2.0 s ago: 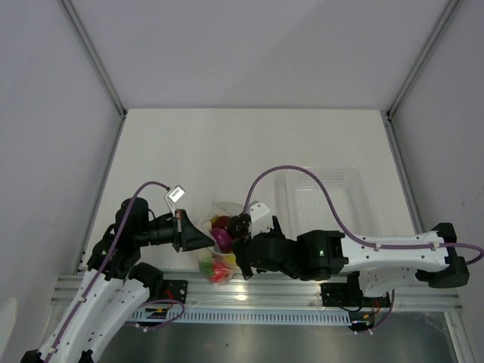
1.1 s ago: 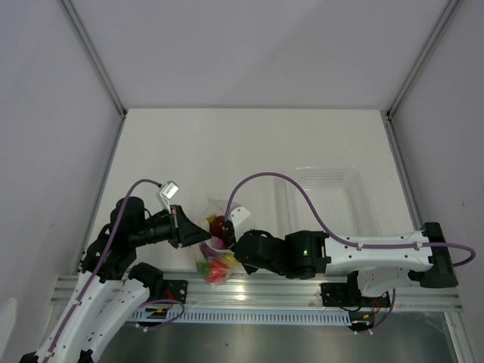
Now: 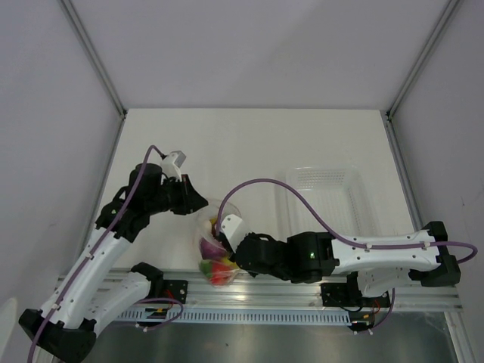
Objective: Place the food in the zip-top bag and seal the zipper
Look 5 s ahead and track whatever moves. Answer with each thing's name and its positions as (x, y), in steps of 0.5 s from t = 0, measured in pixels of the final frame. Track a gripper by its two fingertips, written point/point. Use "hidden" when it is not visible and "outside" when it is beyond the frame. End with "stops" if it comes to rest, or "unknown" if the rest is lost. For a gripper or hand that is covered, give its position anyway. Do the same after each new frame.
clear zip-top bag of toy food: (219, 242) (219, 243) (217, 238) (219, 235) (229, 243) (234, 247) (238, 253) (241, 257) (244, 259) (245, 261) (242, 259)
robot's left gripper: (206, 202)/(207, 202) (201, 201)/(208, 202) (204, 208)/(204, 208) (183, 197)/(183, 197) (176, 218)/(189, 218) (189, 200)/(202, 222) (236, 212)/(234, 249) (255, 219)/(248, 256) (261, 237)/(248, 269) (263, 238)/(256, 262) (259, 248)/(259, 248)
robot's right gripper: (238, 254)/(238, 254) (240, 253)/(240, 253) (240, 251)/(240, 251) (250, 238)/(250, 238) (251, 249)/(251, 249) (256, 252)/(256, 251) (258, 252)/(258, 252) (261, 255)/(261, 255) (262, 254)/(262, 254) (264, 253)/(264, 252) (266, 250)/(266, 250)

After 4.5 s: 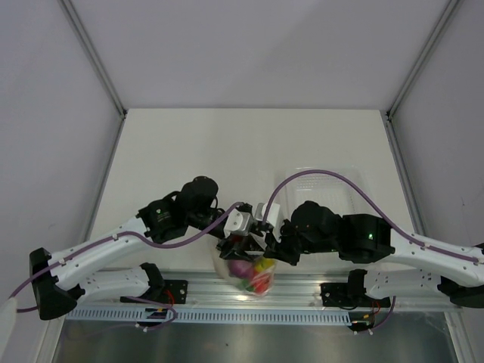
clear zip-top bag of toy food: (245, 261) (241, 258) (238, 256) (234, 253) (234, 253) (234, 253) (234, 253) (234, 255) stops
robot's left gripper: (263, 238)/(256, 261) (259, 248)/(259, 248) (256, 243)/(256, 243) (254, 233)/(254, 233) (253, 233)/(253, 233) (253, 233)/(253, 233) (253, 233)/(253, 233) (255, 223)/(255, 240) (263, 207)/(264, 227) (265, 219)/(263, 227) (263, 221)/(261, 232)
robot's right gripper: (264, 253)/(264, 252) (266, 249)/(266, 249) (259, 238)/(281, 217) (269, 246)/(279, 233) (265, 244)/(275, 231) (265, 243)/(269, 238) (266, 237)/(269, 234) (266, 234)/(266, 234) (261, 239)/(261, 239) stops

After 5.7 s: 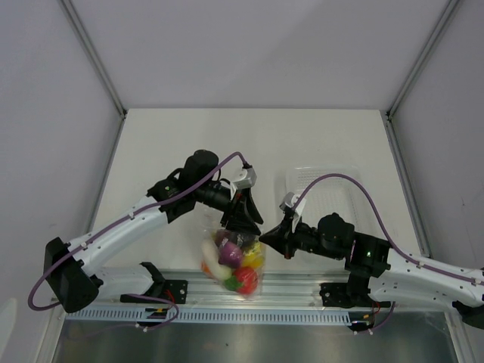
robot's left gripper: (263, 223)/(261, 232) (262, 227)/(261, 229) (262, 227)/(261, 230) (262, 229)/(262, 230) (262, 226)/(261, 232) (262, 226)/(261, 231) (261, 228)/(261, 228) (258, 230)/(258, 230) stops
robot's right gripper: (259, 238)/(259, 238) (261, 236)/(261, 236) (261, 235)/(261, 235) (260, 236)/(260, 236) (260, 235)/(260, 235) (258, 235)/(258, 235) (263, 232)/(263, 232) (265, 234)/(267, 231) (255, 241)/(261, 231) (248, 240)/(248, 240) (258, 230)/(258, 230)

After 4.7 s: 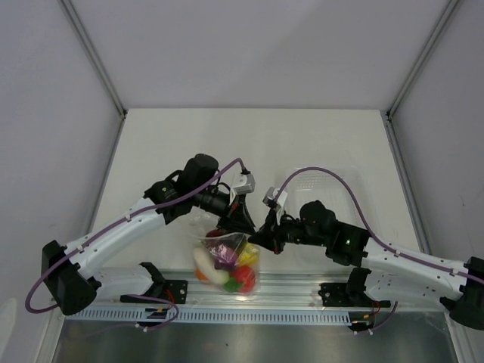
clear zip-top bag of toy food: (225, 256) (234, 252) (228, 250) (230, 250) (232, 249) (234, 248) (234, 249) (228, 248) (228, 247) (239, 246) (243, 245)
robot's left gripper: (256, 232)/(256, 232) (257, 226)/(257, 226) (255, 225)/(255, 225) (255, 226)/(255, 226) (254, 226)/(254, 226) (254, 221)/(254, 221) (252, 218)/(252, 218) (252, 218)/(252, 218) (252, 217)/(252, 218) (246, 207)/(248, 220) (246, 214)/(246, 214)
robot's right gripper: (248, 239)/(248, 239) (264, 225)/(264, 225) (258, 239)/(264, 230) (252, 239)/(257, 228) (246, 231)/(246, 230) (253, 219)/(253, 219) (251, 225)/(255, 218) (247, 230)/(252, 221) (244, 221)/(244, 221) (250, 214)/(250, 214) (252, 220)/(254, 215)

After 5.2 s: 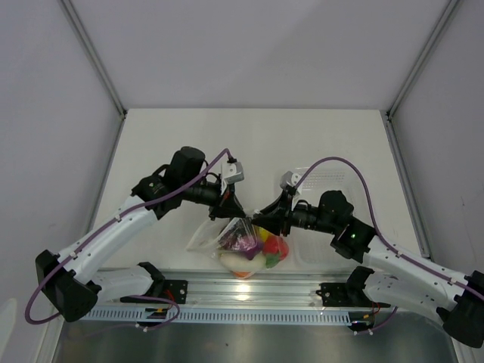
clear zip-top bag of toy food: (241, 245) (241, 246) (239, 247) (238, 247) (238, 247) (236, 247) (232, 249) (232, 250) (233, 252) (233, 251) (231, 248)
robot's left gripper: (245, 214)/(245, 214) (245, 203)/(246, 222) (252, 202)/(251, 222) (254, 212)/(254, 212) (252, 212)/(252, 212) (248, 210)/(248, 211) (244, 217)/(244, 217) (245, 220)/(245, 220) (245, 222)/(245, 222) (245, 219)/(245, 219) (238, 213)/(238, 213)
robot's right gripper: (251, 221)/(253, 216) (250, 216)/(250, 216) (249, 218)/(249, 218) (247, 217)/(247, 217) (246, 213)/(246, 213) (251, 208)/(251, 208) (247, 216)/(252, 207) (248, 227)/(254, 208) (241, 228)/(242, 214) (238, 223)/(238, 223) (235, 214)/(235, 214)

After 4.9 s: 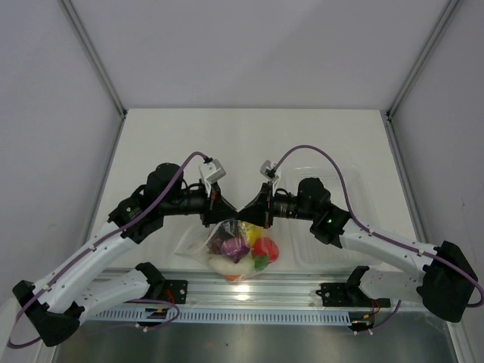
clear zip-top bag of toy food: (232, 247) (226, 250) (224, 250) (227, 252) (226, 256) (229, 258) (230, 258) (238, 256) (235, 256) stops
robot's left gripper: (238, 213)/(238, 213) (228, 222)/(228, 222) (227, 226)/(227, 226) (233, 224)/(233, 224) (238, 232)/(238, 232) (240, 234)/(240, 234) (241, 232)/(241, 232) (240, 229)/(240, 229) (236, 232)/(236, 232) stops
robot's right gripper: (235, 214)/(235, 214) (239, 200)/(239, 200) (242, 209)/(246, 202) (243, 223)/(245, 209) (245, 232)/(247, 215) (240, 241)/(240, 237) (242, 235)/(242, 235) (244, 226)/(244, 226) (247, 234)/(251, 222) (241, 237)/(243, 222) (240, 232)/(241, 227)

